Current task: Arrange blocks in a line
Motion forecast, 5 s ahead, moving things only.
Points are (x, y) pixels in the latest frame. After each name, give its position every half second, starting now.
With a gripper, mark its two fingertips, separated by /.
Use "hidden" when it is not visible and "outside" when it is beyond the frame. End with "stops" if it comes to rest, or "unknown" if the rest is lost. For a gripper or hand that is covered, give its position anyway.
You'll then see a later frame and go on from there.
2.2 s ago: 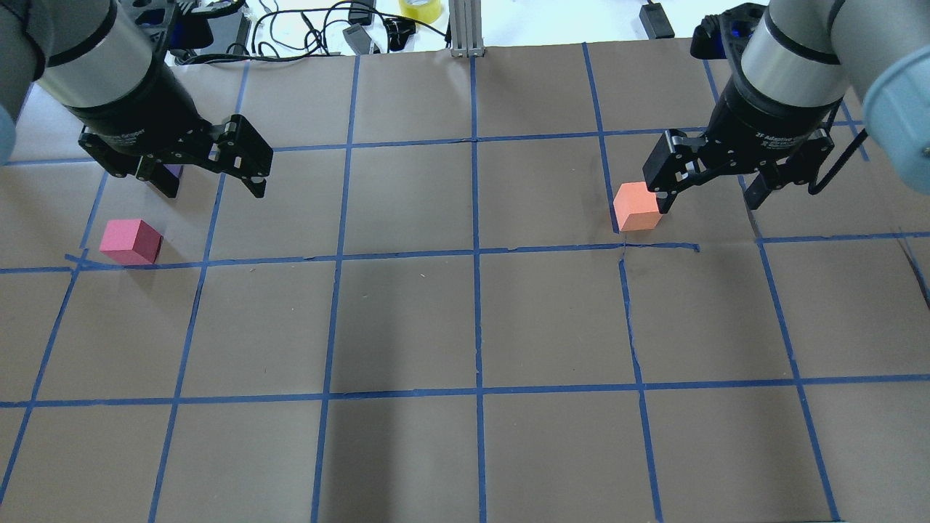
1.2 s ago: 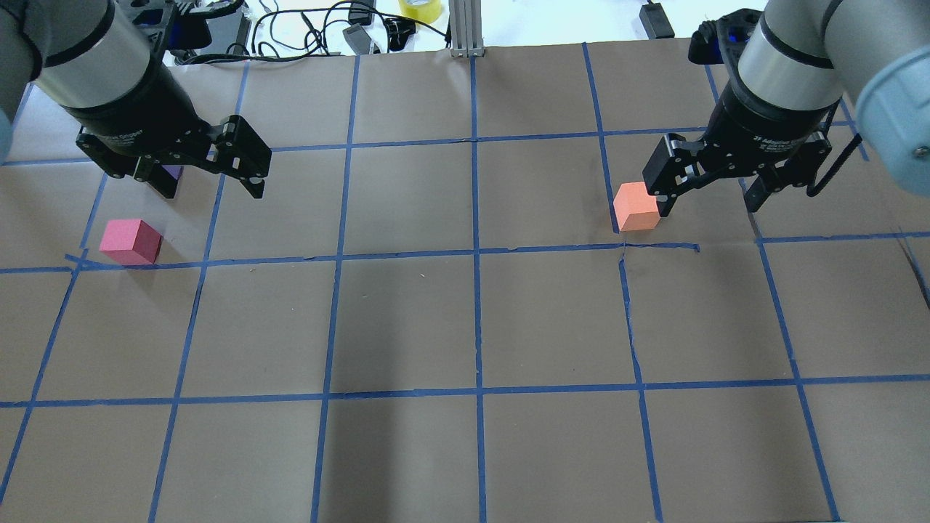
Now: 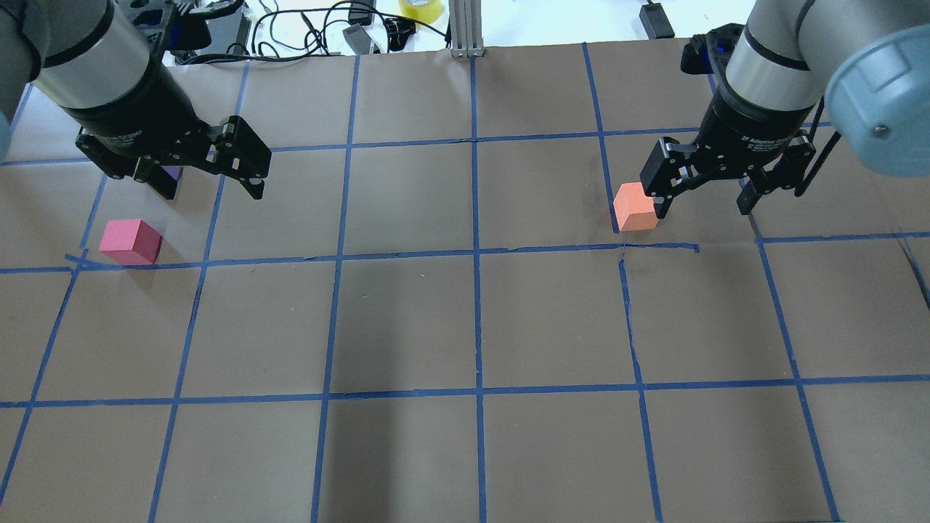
orange block: (638, 206) (638, 206) (638, 207) (639, 207) (639, 208) (623, 196) (602, 183) (548, 176) (489, 185) (459, 198) (451, 204)
robot's right gripper: (662, 211)/(738, 208) (646, 178)/(713, 175) (628, 180)/(686, 177) (623, 195)/(676, 193) (618, 205)/(668, 204) (619, 204)/(659, 202) (602, 181)/(634, 180) (531, 170)/(564, 169) (470, 180)/(501, 181) (442, 196)/(472, 195) (439, 201)/(469, 200)

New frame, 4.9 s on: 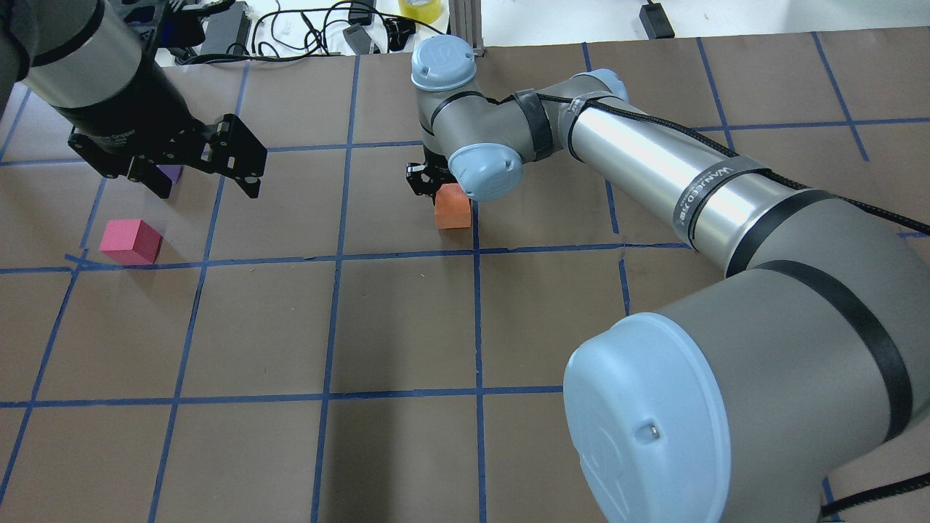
robot's left gripper: (174, 192)/(254, 190) (173, 192)/(254, 190) (180, 190)/(260, 189) (197, 171)/(272, 173) (327, 165)/(387, 160) (384, 170)/(438, 161) (421, 173)/(472, 166) (425, 180)/(475, 183) (422, 190)/(471, 193) (427, 198)/(474, 200) (438, 199)/(465, 201)
robot's right gripper: (440, 201)/(469, 200) (429, 196)/(475, 194) (438, 174)/(492, 173) (512, 151)/(577, 150) (577, 184)/(651, 180) (591, 186)/(666, 183) (611, 185)/(685, 181) (632, 185)/(707, 182) stops

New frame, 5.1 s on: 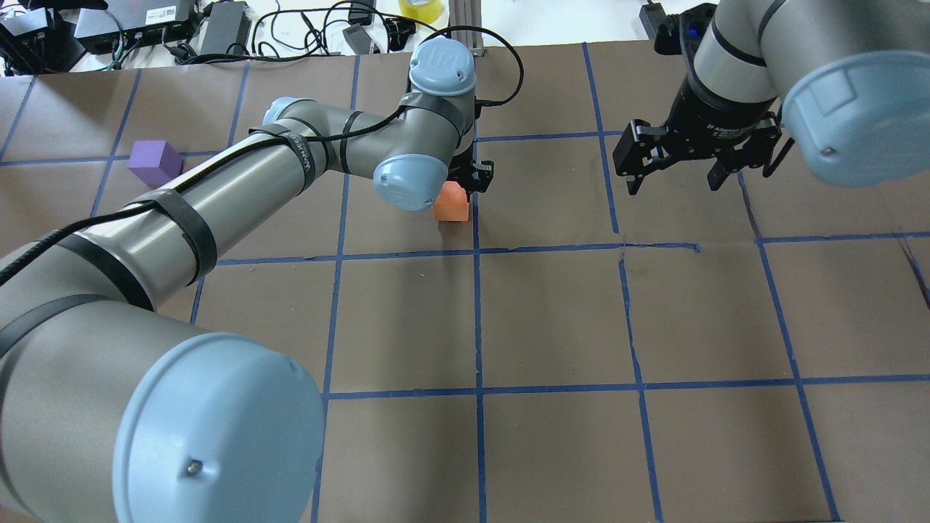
orange block: (450, 198) (388, 161) (267, 150) (175, 161) (127, 179) (121, 181) (125, 181) (132, 188) (140, 194) stops
robot's left gripper: (437, 195)/(465, 197) (379, 157)/(407, 156) (245, 146)/(274, 143) (145, 155)/(174, 153) (110, 179)/(138, 177) (108, 182)/(135, 181) (113, 181)/(139, 180) (116, 182)/(143, 182) (128, 190)/(153, 190) (135, 196)/(160, 197) (134, 195)/(160, 195)

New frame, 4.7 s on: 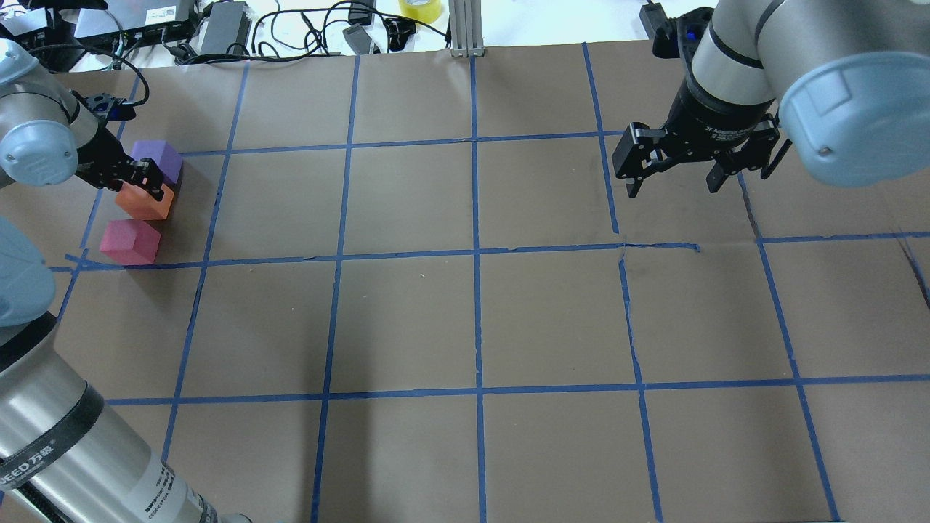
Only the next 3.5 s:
robot's left gripper: (135, 197)/(160, 197) (124, 192)/(165, 192) (107, 180)/(154, 180) (36, 160)/(93, 158) outside/(70, 149) (142, 147)/(220, 145) (197, 154)/(280, 150) (191, 162)/(276, 158)
robot's right gripper: (634, 190)/(708, 187) (634, 190)/(708, 186) (634, 190)/(708, 186) (635, 190)/(709, 186) (639, 184)/(714, 181) (656, 179)/(734, 173) (661, 182)/(743, 176) (661, 190)/(744, 185)

